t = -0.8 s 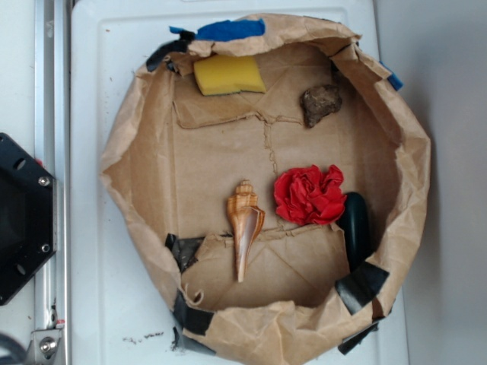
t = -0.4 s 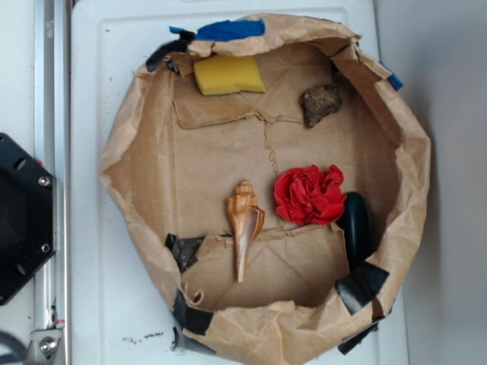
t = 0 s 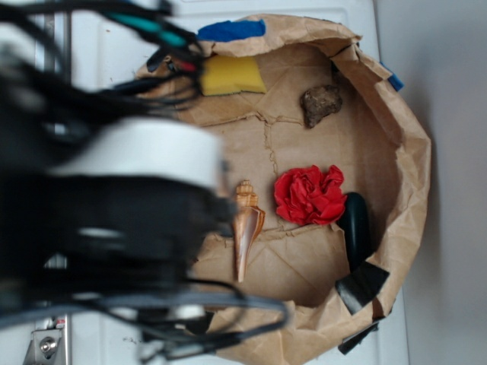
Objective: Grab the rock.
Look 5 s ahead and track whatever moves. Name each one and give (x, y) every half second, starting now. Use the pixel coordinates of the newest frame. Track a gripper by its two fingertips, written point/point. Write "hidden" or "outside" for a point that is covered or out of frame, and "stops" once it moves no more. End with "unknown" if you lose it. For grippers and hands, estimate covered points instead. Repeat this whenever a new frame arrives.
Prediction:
crumpled red paper: (310, 195) (310, 195) (310, 195) (313, 194) (317, 193) (322, 185) (325, 178) (325, 178) (325, 178) (325, 178) (323, 184)
robot's right gripper: (148, 174)/(164, 282) (272, 150)/(311, 242) (239, 120)/(297, 200) (241, 118)/(298, 198) (259, 119)/(296, 181) (272, 105)/(313, 162) (280, 82)/(327, 138) (290, 83)/(336, 138) (294, 82)/(339, 136) (298, 85)/(342, 135) (298, 96)/(339, 143)

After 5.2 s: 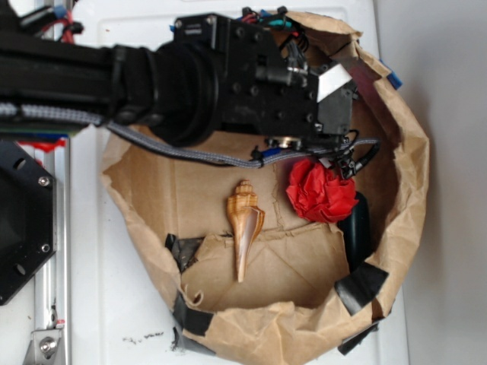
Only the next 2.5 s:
crumpled red paper: (321, 190) (312, 186) (307, 183) (306, 187) (305, 211) (307, 182)
robot's right gripper: (299, 104)/(334, 146) (307, 116)/(325, 137) (307, 118)/(323, 137) (307, 121)/(323, 140) (271, 133)/(284, 156) (239, 125)/(249, 152)

